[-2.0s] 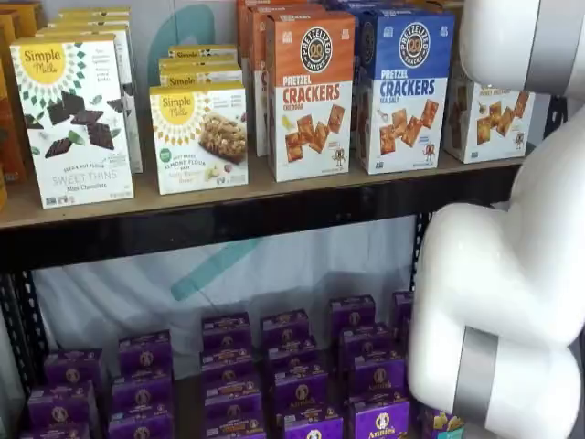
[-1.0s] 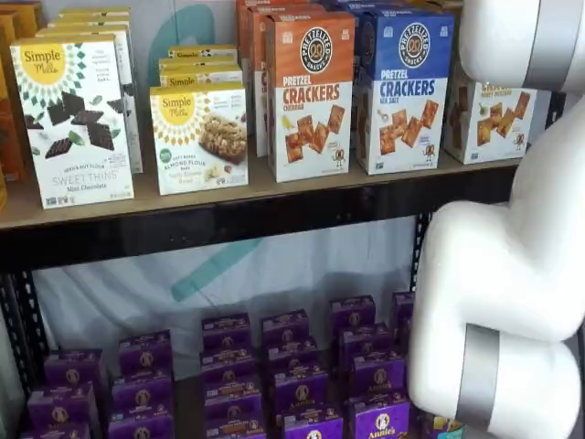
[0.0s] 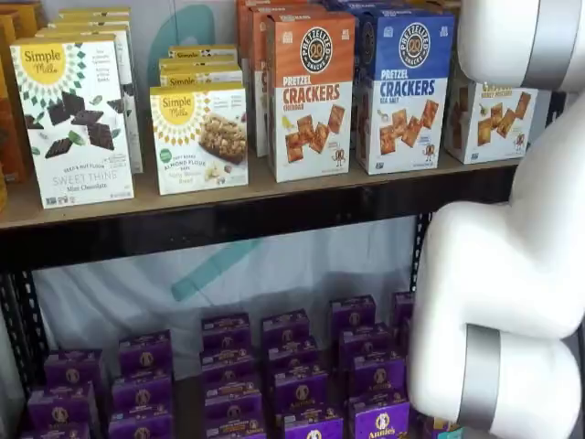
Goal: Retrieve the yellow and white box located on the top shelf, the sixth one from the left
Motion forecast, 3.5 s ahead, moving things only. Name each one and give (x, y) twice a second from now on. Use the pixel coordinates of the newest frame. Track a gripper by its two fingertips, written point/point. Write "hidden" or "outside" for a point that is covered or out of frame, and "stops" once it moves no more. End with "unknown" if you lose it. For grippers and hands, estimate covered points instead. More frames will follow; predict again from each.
yellow and white pretzel cracker box: (495, 84) (497, 85) (497, 85) (495, 84) (497, 84) (505, 85) (512, 88) (517, 102)
robot gripper: (474, 50)/(547, 48) (477, 50)/(543, 48) (477, 50)/(542, 48) (476, 50)/(541, 48) (478, 50)/(542, 47) (486, 51)/(551, 49) (493, 54)/(560, 52) (499, 67)/(569, 65)

